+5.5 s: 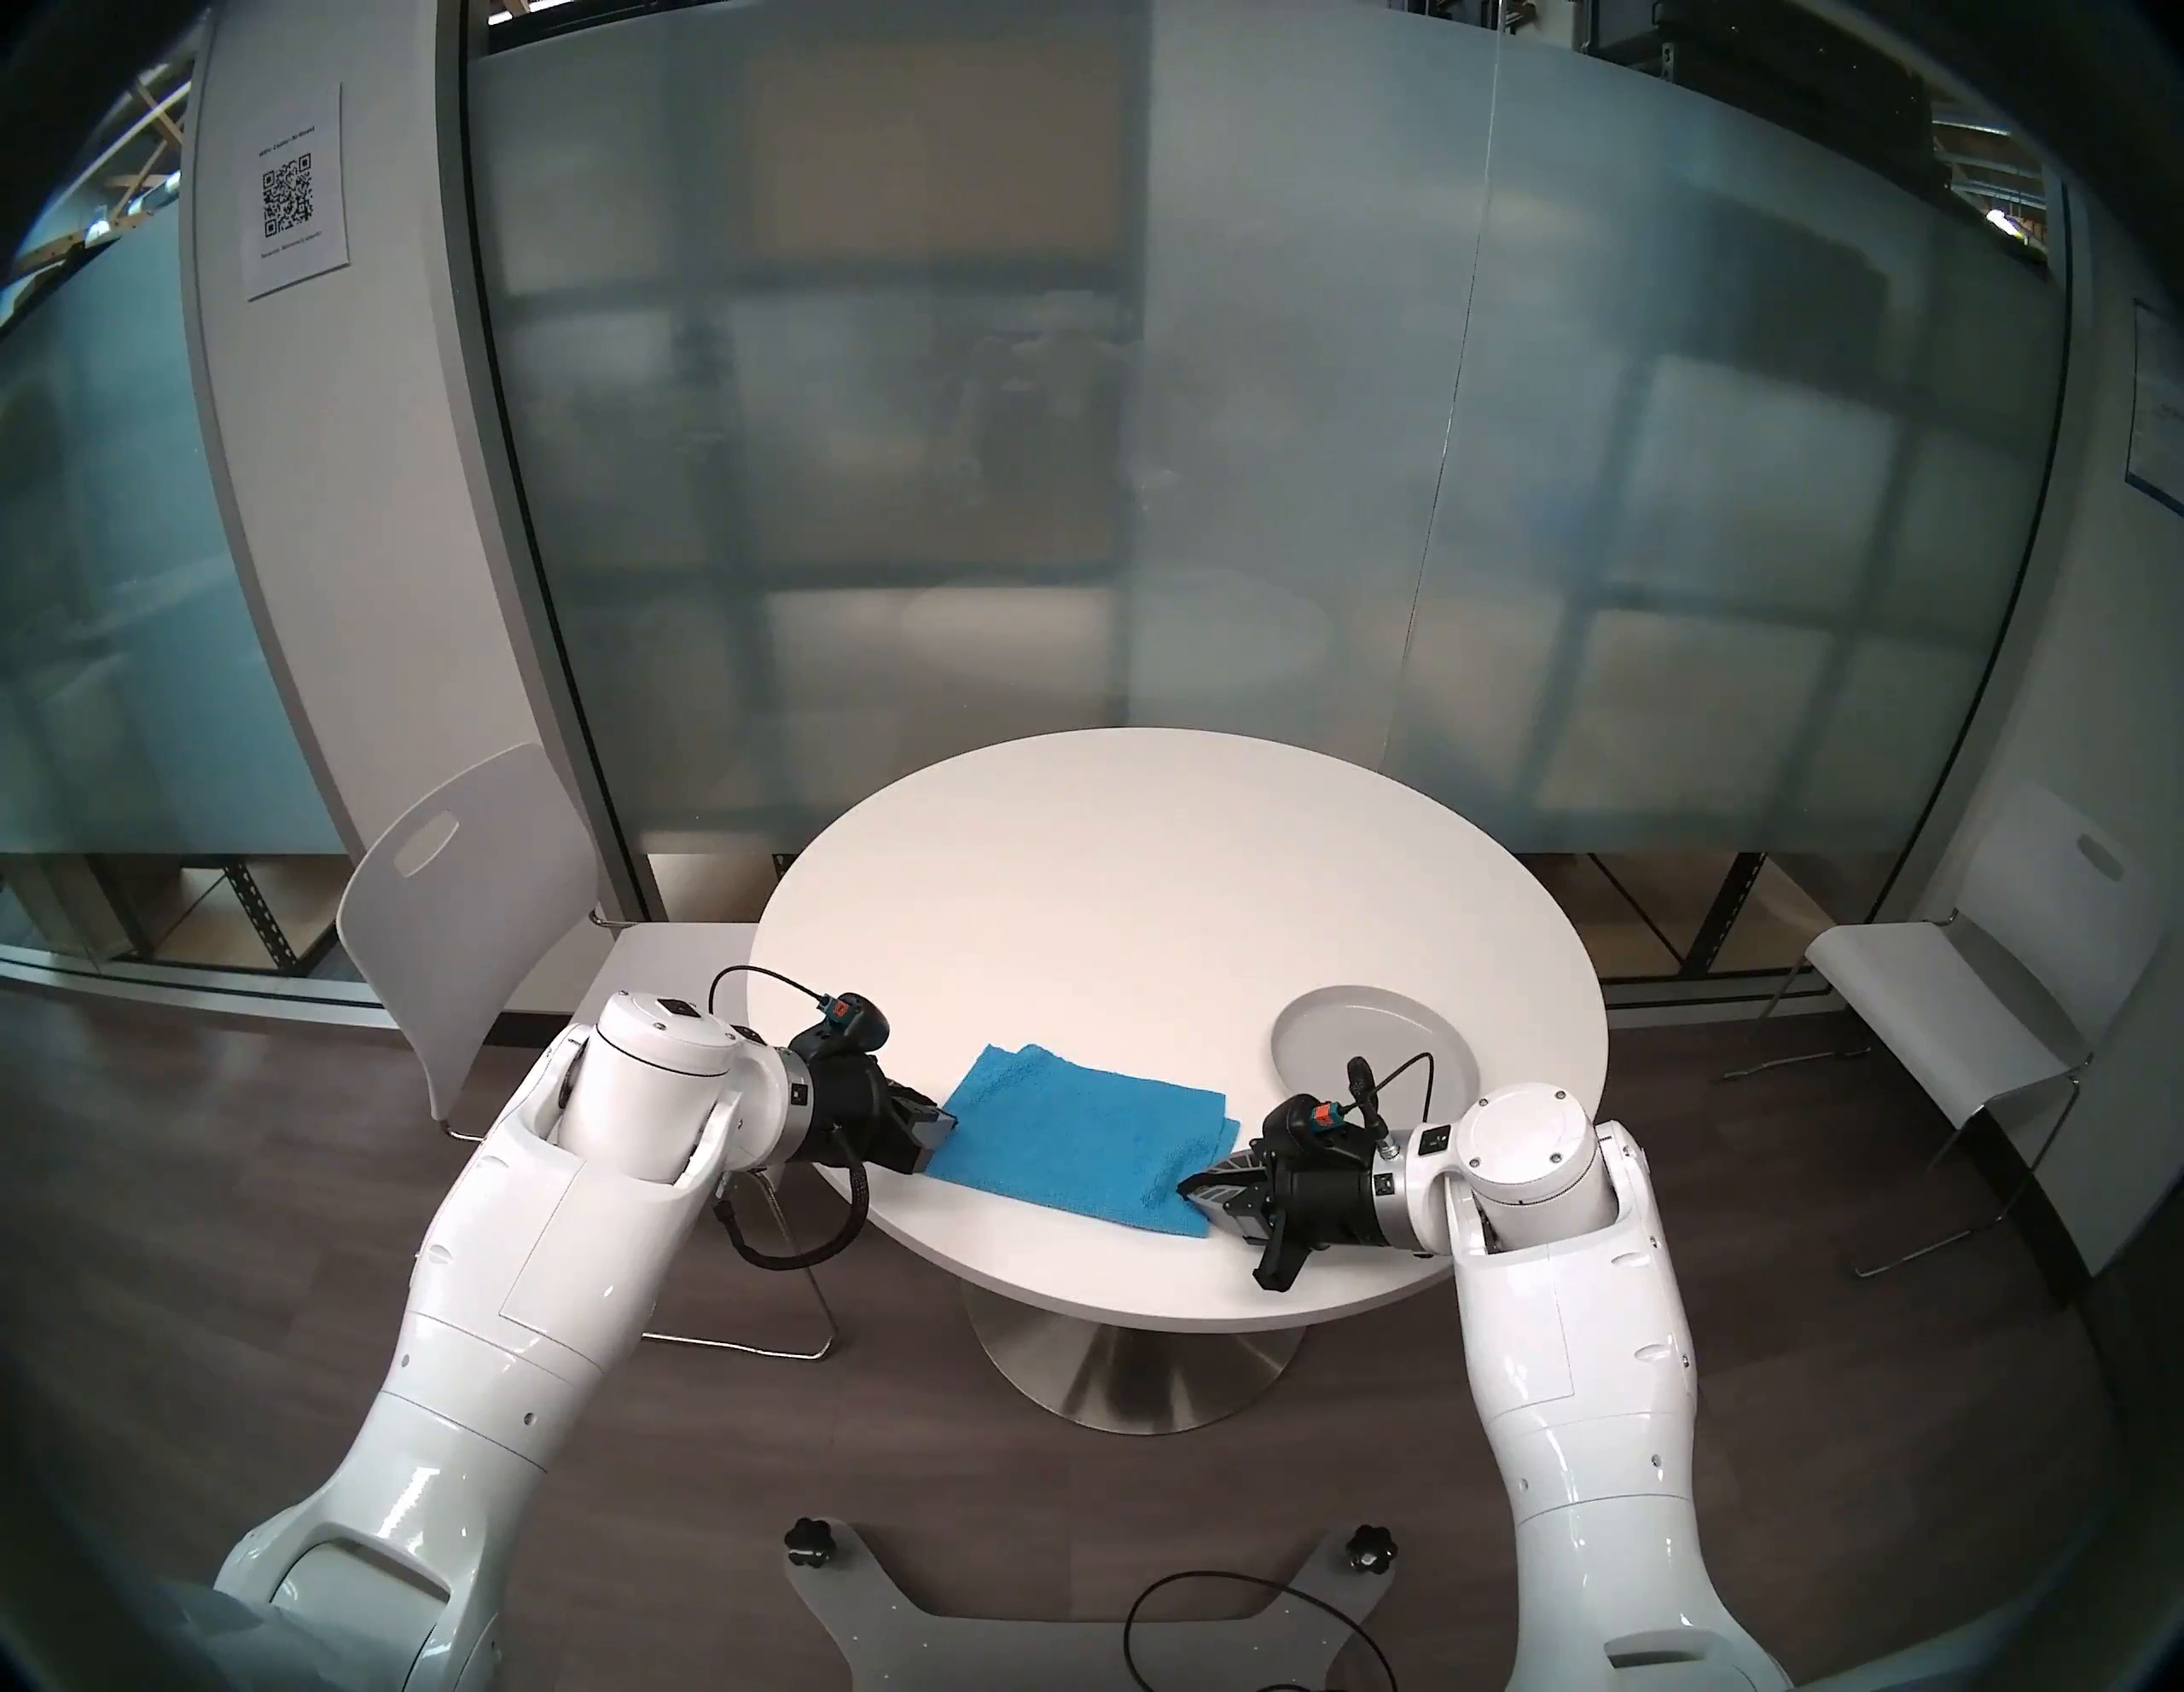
robot's left gripper: (929, 1098)/(960, 1118) (933, 1099)/(963, 1120) (933, 1103)/(963, 1125) (927, 1106)/(957, 1128) (943, 1112)/(954, 1120) (951, 1090)/(962, 1097) (957, 1083)/(965, 1088) (978, 1077)/(986, 1083) (1001, 1064)/(1003, 1066) (1013, 1068)/(1015, 1070) (1023, 1074)/(1025, 1076)
robot's right gripper: (1192, 1178)/(1182, 1199) (1192, 1177)/(1182, 1198) (1192, 1177)/(1183, 1198) (1194, 1180)/(1185, 1201) (1194, 1180)/(1184, 1202) (1180, 1180)/(1171, 1201) (1174, 1179)/(1164, 1201) (1170, 1181)/(1160, 1203) (1163, 1180)/(1153, 1201) (1139, 1173)/(1129, 1194) (1113, 1163)/(1102, 1184)

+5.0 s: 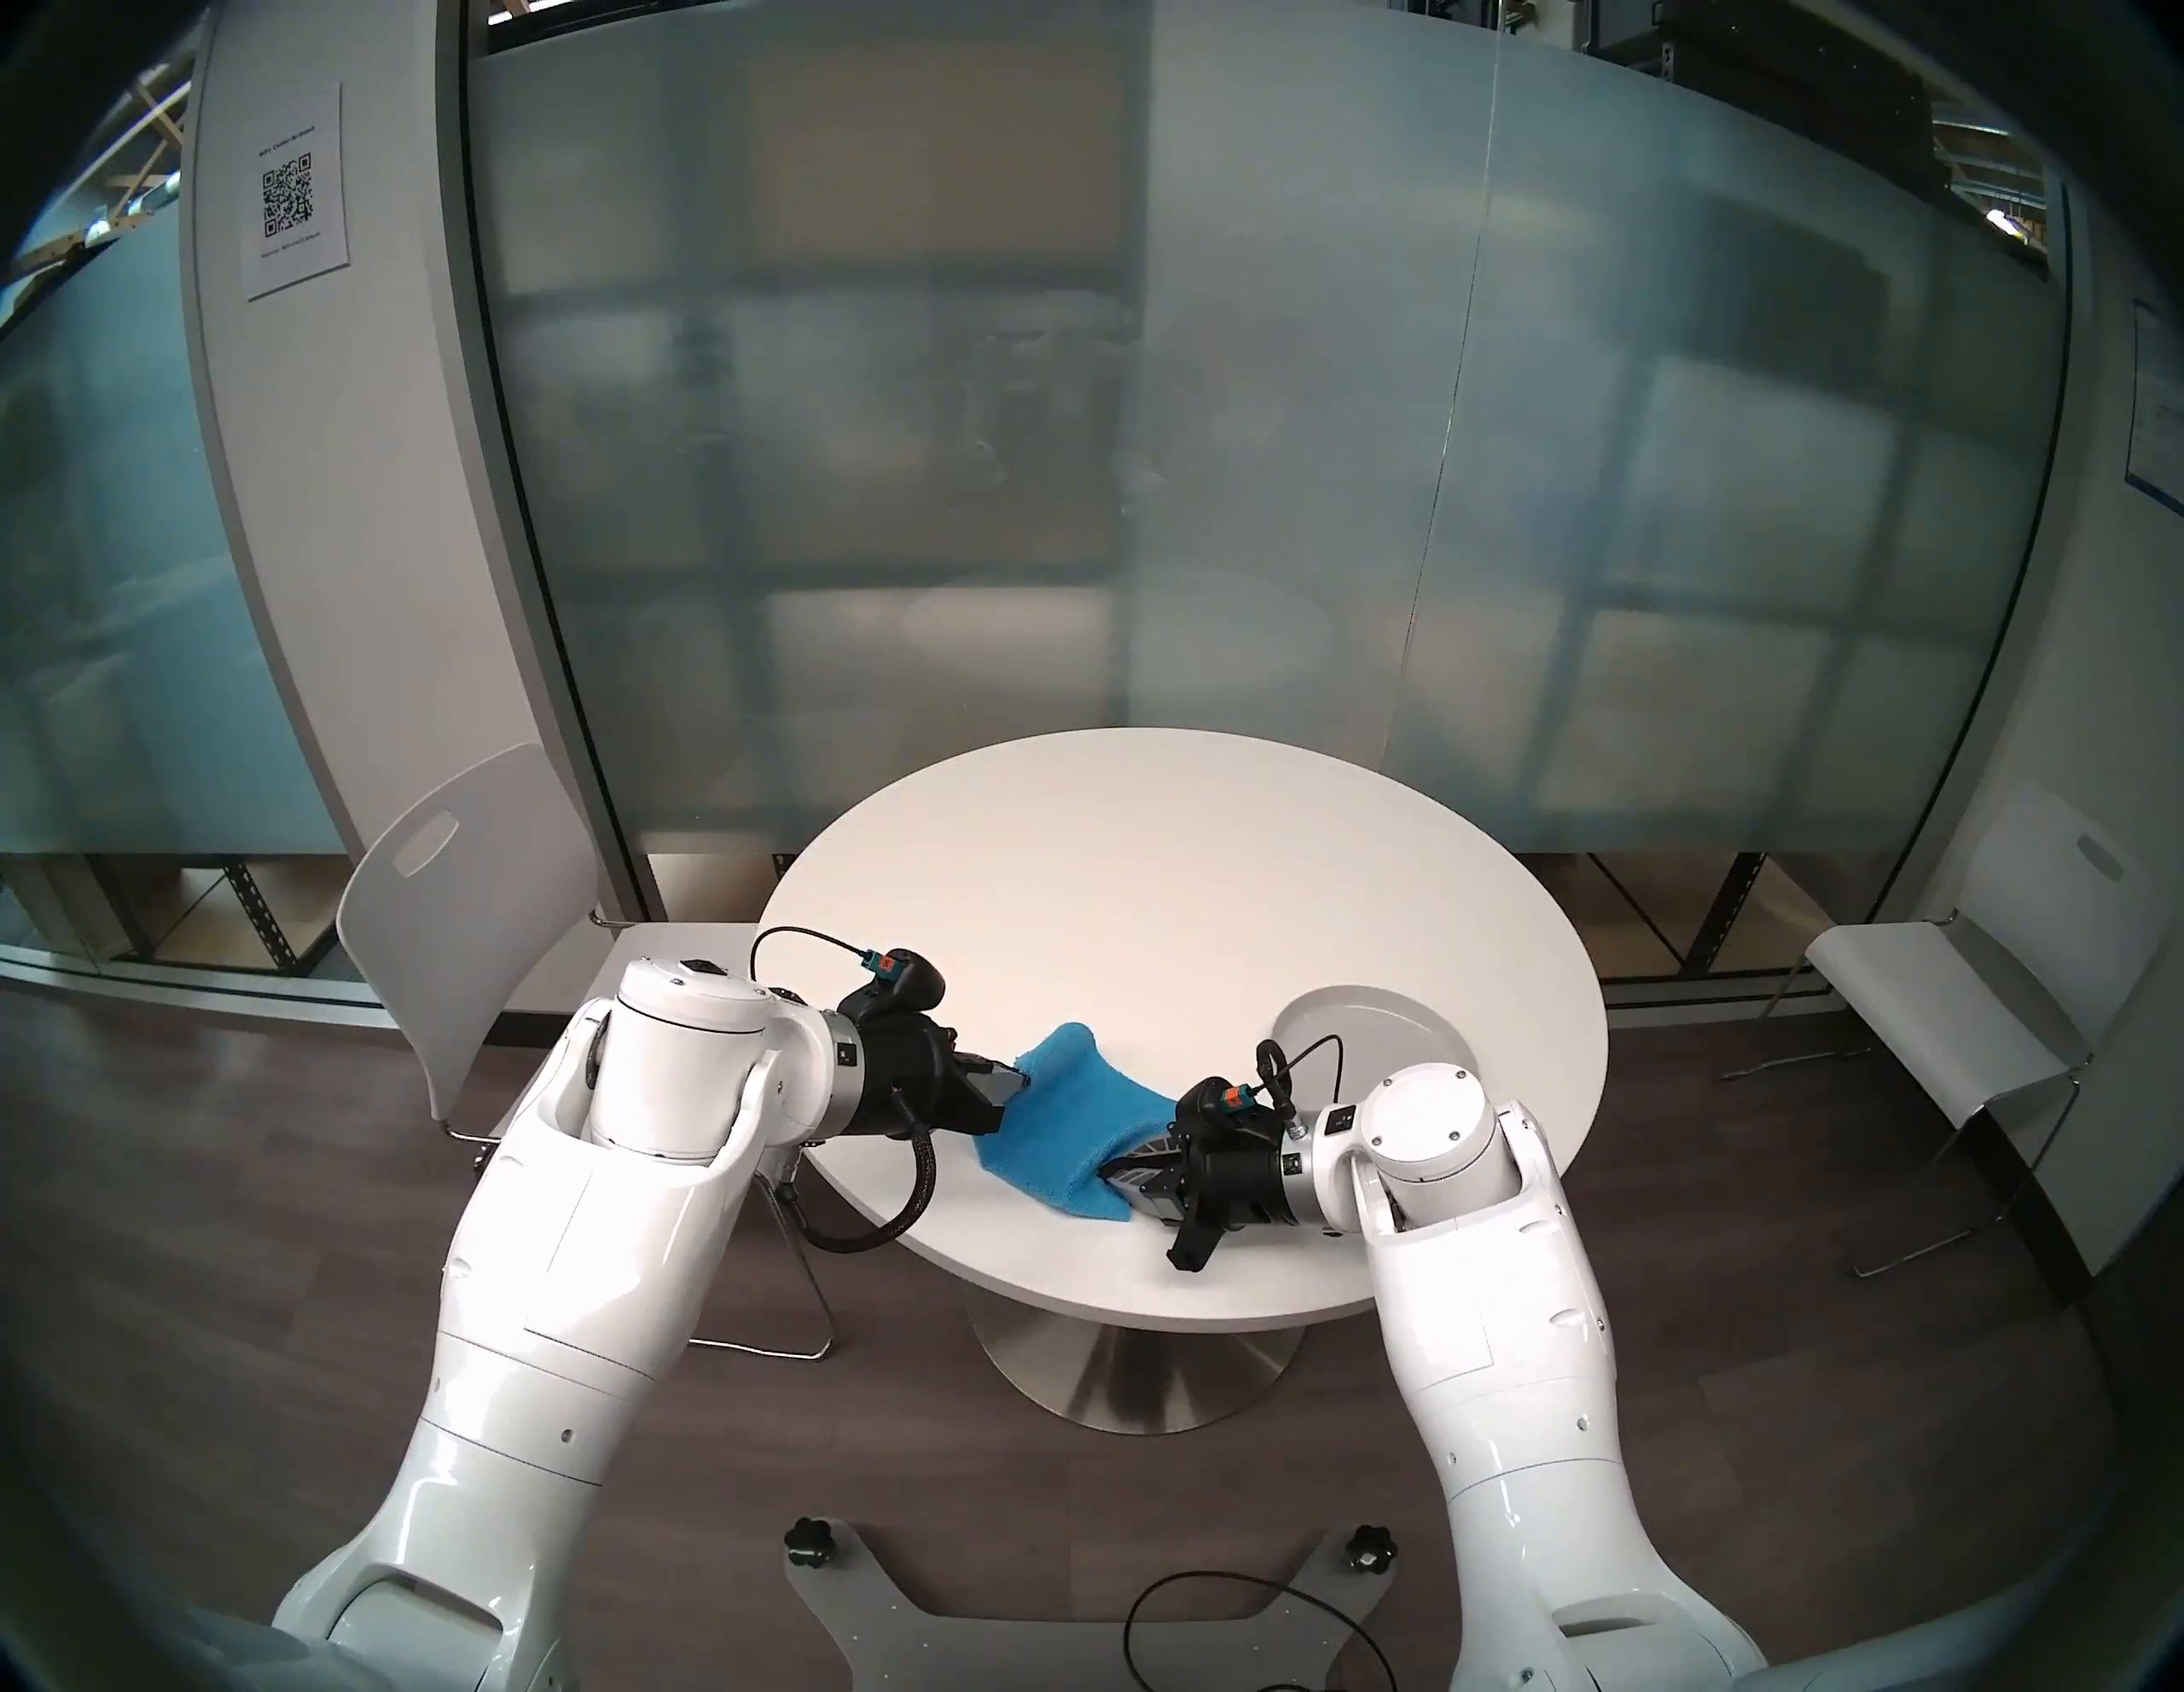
robot's left gripper: (1023, 1074)/(1025, 1076) (1015, 1063)/(1018, 1064) (1013, 1061)/(1015, 1062) (1013, 1084)/(1016, 1085) (1016, 1100)/(1018, 1101) (1017, 1109)/(1020, 1109) (1013, 1125)/(1016, 1126) (1018, 1144)/(1020, 1145) (1021, 1145)/(1024, 1147) (1023, 1159)/(1025, 1161) (1031, 1186)/(1034, 1188)
robot's right gripper: (1113, 1163)/(1102, 1184) (1093, 1156)/(1082, 1176) (1066, 1144)/(1055, 1165) (1050, 1138)/(1038, 1158) (1036, 1140)/(1025, 1160) (1023, 1141)/(1011, 1161) (1024, 1146)/(1011, 1166) (1026, 1162)/(1013, 1183) (1035, 1176)/(1023, 1198) (1061, 1193)/(1049, 1215) (1062, 1191)/(1049, 1213)

